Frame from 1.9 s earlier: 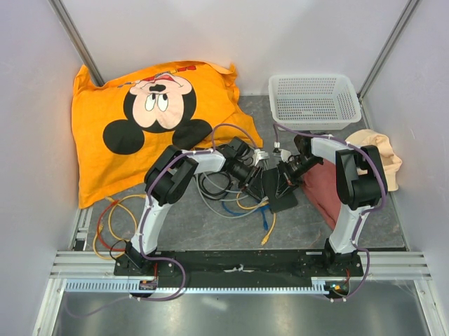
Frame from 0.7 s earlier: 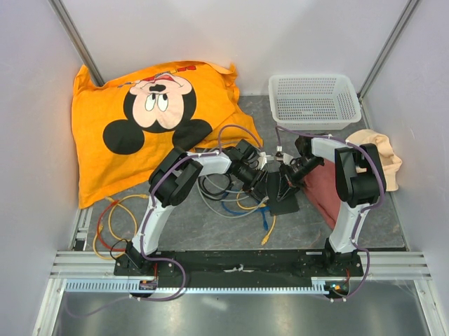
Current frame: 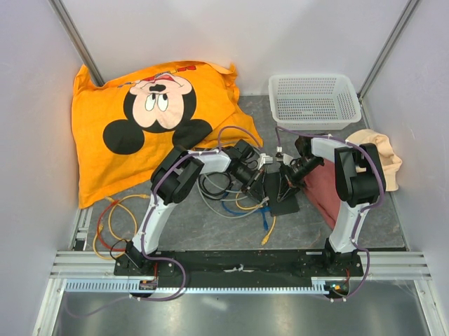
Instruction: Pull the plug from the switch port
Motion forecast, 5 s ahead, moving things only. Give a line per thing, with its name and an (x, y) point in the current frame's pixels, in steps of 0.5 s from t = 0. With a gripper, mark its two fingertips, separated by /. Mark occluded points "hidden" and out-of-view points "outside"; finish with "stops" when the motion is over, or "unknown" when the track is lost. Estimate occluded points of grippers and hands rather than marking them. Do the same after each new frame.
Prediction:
yellow ethernet cable: (257, 213) (258, 211) (257, 202) (255, 212) (255, 220) (256, 221) (255, 221) (231, 185) (182, 168) (133, 194) (130, 201)
blue ethernet cable: (246, 208) (246, 208) (246, 208) (246, 208) (246, 208) (246, 208) (246, 208) (241, 202) (239, 199) stops
robot's left gripper: (264, 204)/(264, 204) (260, 201)/(260, 201) (249, 162)/(249, 162) (187, 141)/(187, 141) (201, 144)/(204, 148) (235, 196)/(237, 200) (243, 204)/(244, 206) (227, 171)/(227, 171) (174, 159)/(174, 159) (105, 195)/(107, 195) (171, 156)/(178, 166)
robot's right gripper: (278, 201)/(278, 201) (279, 203)/(279, 203) (281, 204)/(281, 204) (282, 204)/(282, 204) (284, 202)/(284, 202) (283, 193)/(288, 193) stops

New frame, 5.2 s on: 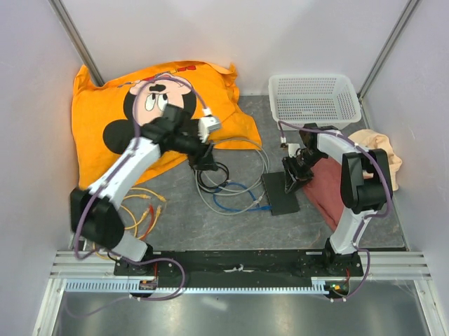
blue ethernet cable: (239, 199) (238, 199) (238, 200) (238, 200) (237, 201) (237, 201) (237, 202) (237, 202) (237, 202) (234, 205) (229, 194)
robot's left gripper: (214, 161)/(218, 168) (252, 191)/(256, 193) (258, 198)/(262, 200) (260, 208)/(265, 209) (264, 208)/(268, 209) (266, 208)/(270, 210) (267, 208)/(269, 209) (267, 210)/(269, 211) (268, 211)/(269, 212) (261, 218)/(261, 219) (243, 215)/(243, 216)
robot's right gripper: (286, 191)/(292, 191) (289, 192)/(293, 191) (290, 192)/(290, 192) (282, 193)/(282, 193) (280, 202)/(280, 202) (280, 203)/(280, 203) (282, 205)/(282, 205) stops

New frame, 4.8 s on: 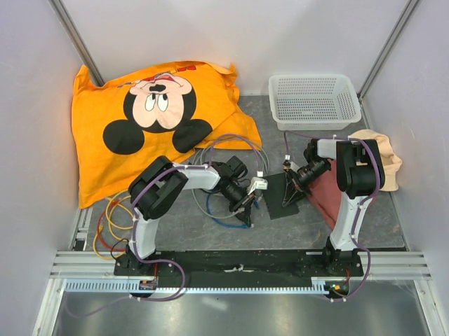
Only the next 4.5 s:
yellow ethernet cable: (130, 202) (130, 202) (130, 202) (130, 202) (130, 202) (130, 202) (130, 202) (120, 210) (107, 220) (102, 223)
blue ethernet cable: (230, 209) (228, 176) (193, 144) (140, 182) (116, 225) (104, 225) (102, 225) (103, 229) (98, 237) (93, 240)
coiled grey cable: (229, 176) (230, 175) (231, 174) (231, 174) (231, 174) (231, 174) (231, 174) (198, 188) (175, 201) (176, 202)
coiled black cable: (211, 176) (211, 176) (211, 176) (211, 176) (211, 176) (211, 176) (211, 176) (178, 190) (155, 203) (157, 204)
yellow ethernet cable: (119, 225) (119, 225) (119, 225) (119, 225) (119, 225) (119, 225) (119, 225) (116, 228) (109, 232) (105, 234)
red ethernet cable: (122, 227) (122, 227) (122, 227) (122, 227) (122, 227) (122, 227) (122, 227) (115, 233) (105, 241) (100, 244)
robot's left gripper: (250, 224)/(250, 224) (257, 177)/(257, 177) (215, 98)/(215, 99) (156, 169)/(157, 170) (143, 213)/(147, 217) (206, 166)/(213, 179) (198, 174)/(217, 180) (181, 178)/(181, 178) (142, 186)/(153, 188) (183, 114)/(201, 126)
robot's right gripper: (284, 205)/(284, 205) (286, 205)/(286, 205) (286, 203)/(286, 203) (286, 202)/(286, 202) (285, 202)/(285, 202) (285, 202)/(285, 202) (286, 198)/(286, 198) (285, 197)/(287, 197) (284, 176)/(299, 174) (308, 114)/(333, 113)

